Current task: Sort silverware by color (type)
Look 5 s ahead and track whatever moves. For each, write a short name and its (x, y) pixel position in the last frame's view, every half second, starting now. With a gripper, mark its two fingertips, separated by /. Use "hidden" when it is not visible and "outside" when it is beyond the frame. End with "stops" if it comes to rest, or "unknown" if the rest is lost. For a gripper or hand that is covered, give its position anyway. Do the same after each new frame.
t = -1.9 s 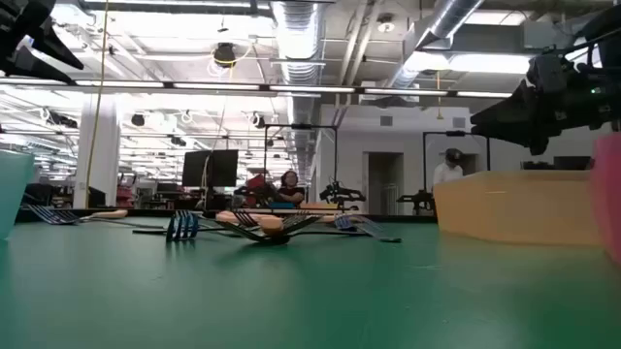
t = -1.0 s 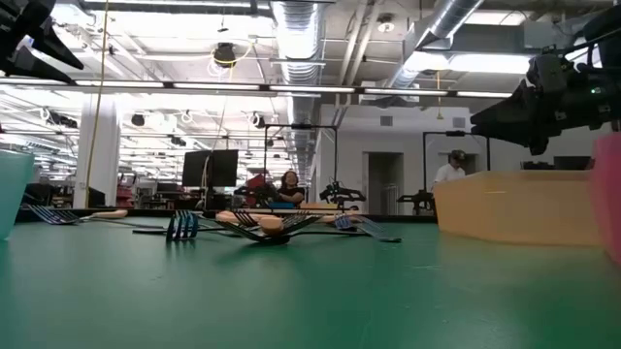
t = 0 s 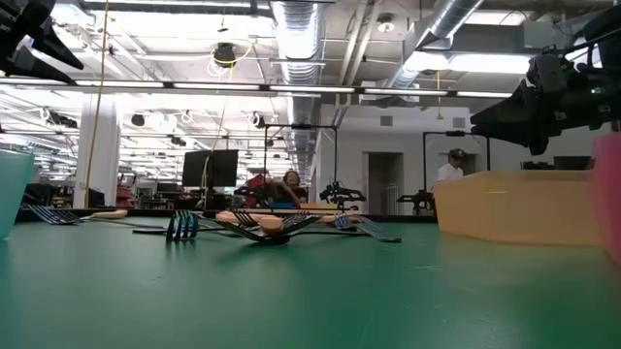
robot's right gripper: (469, 125)/(471, 134) (469, 125)/(471, 134) (469, 125)/(471, 134) (469, 125)/(471, 134) (469, 125)/(471, 134) (469, 125)/(471, 134) (469, 125)/(471, 134) (469, 125)/(471, 134) (470, 125)/(471, 134) (469, 123)/(471, 132) (466, 102)/(468, 114)

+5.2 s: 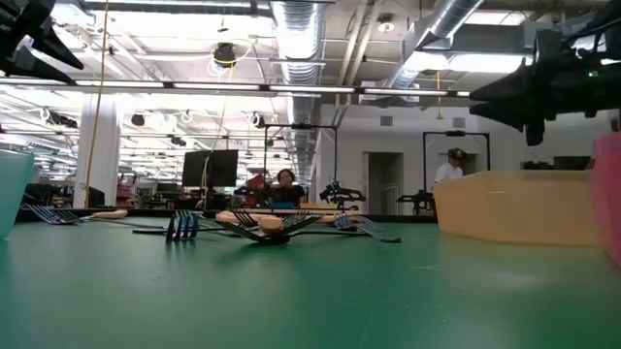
robot's right gripper: (466, 95)/(468, 107) (468, 77)/(470, 92) (469, 18)/(471, 33) (432, 28)/(436, 41) (408, 37)/(412, 51) (396, 58)/(400, 70) (387, 71)/(392, 81) stops

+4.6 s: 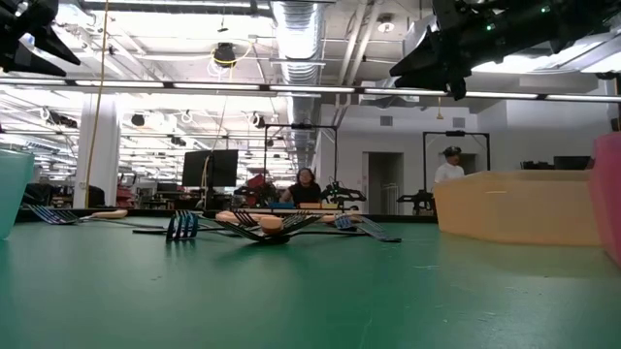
green-handled fork: (312, 222) (312, 222) (312, 222) (312, 222) (312, 222) (312, 222) (312, 222) (310, 221) (309, 212) (323, 169) (337, 126)
robot's left gripper: (68, 75)/(80, 66) (68, 75)/(80, 65) (83, 67)/(92, 57) stops
robot's right gripper: (387, 71)/(392, 82) (388, 75)/(393, 86) (371, 84)/(376, 89) (329, 144)/(339, 143) (320, 202)/(331, 195) (317, 206)/(328, 199) (315, 231)/(327, 222) (320, 230)/(325, 226) (321, 219)/(323, 218) (320, 171)/(321, 171) (334, 126)/(335, 127)

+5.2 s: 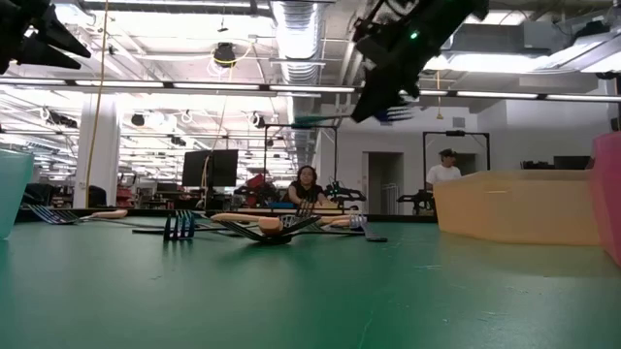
green-handled fork: (353, 117) (444, 101) (516, 87) (546, 127) hidden hidden hidden hidden hidden hidden hidden
robot's right gripper: (353, 118)/(354, 118) (444, 111)/(445, 110) (509, 83)/(509, 82) (545, 132)/(545, 131) (562, 194)/(561, 193) (575, 213)/(574, 212) (567, 214)/(566, 213) (558, 210)/(557, 207) (503, 148)/(503, 147) (420, 76)/(420, 79) (368, 113)/(368, 114)

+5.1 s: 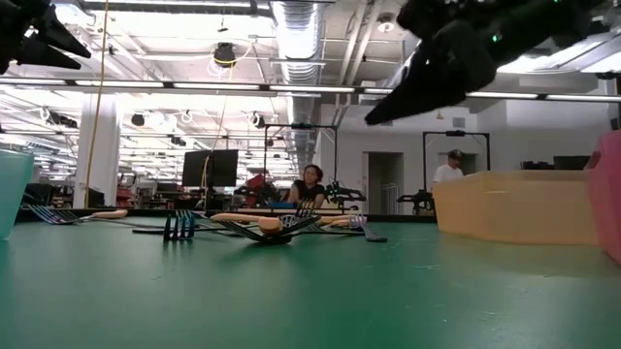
iridescent metal fork: (196, 228) (196, 228) (196, 228) (194, 228) (188, 228) (180, 229) (158, 226) (140, 225) (134, 226) stops
dark metal fork: (291, 233) (291, 233) (290, 233) (289, 233) (286, 233) (282, 233) (279, 229) stops
peach-handled fork: (285, 224) (285, 224) (285, 224) (284, 224) (280, 224) (275, 224) (263, 220) (255, 222) stops
robot's right gripper: (363, 125)/(362, 126) (319, 163)/(316, 161) (324, 205)/(316, 198) (329, 226)/(319, 218) (327, 245)/(316, 235) (331, 246)/(327, 243) (324, 237)/(323, 236) (303, 204)/(303, 204) (300, 200)/(297, 197) (291, 218)/(285, 211) (289, 216)/(284, 210)

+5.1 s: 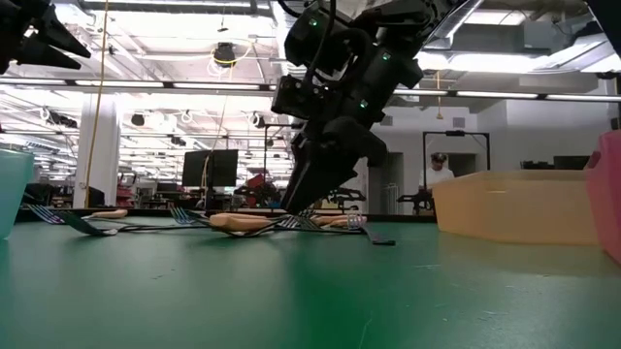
iridescent metal fork: (134, 226) (134, 226) (134, 226) (129, 226) (109, 225) (97, 227) stops
dark metal fork: (278, 229) (278, 229) (278, 229) (278, 229) (282, 231) (283, 231) (284, 231) (286, 232) (290, 231) (295, 223) (306, 192)
silver metal fork: (370, 232) (370, 232) (370, 232) (370, 232) (370, 232) (370, 232) (370, 232) (370, 232) (370, 232) (371, 225) (376, 200)
peach-handled fork: (253, 224) (253, 224) (253, 224) (253, 224) (246, 224) (228, 224) stops
robot's right gripper: (287, 214)/(282, 209) (286, 212)/(281, 208) (287, 213)/(283, 210) (285, 218)/(282, 214) (279, 243)/(277, 238) (260, 211)/(257, 208) (286, 236)/(278, 230) (297, 247)/(289, 243) (294, 246)/(293, 245) (292, 240)/(291, 240) (284, 168)/(284, 169)

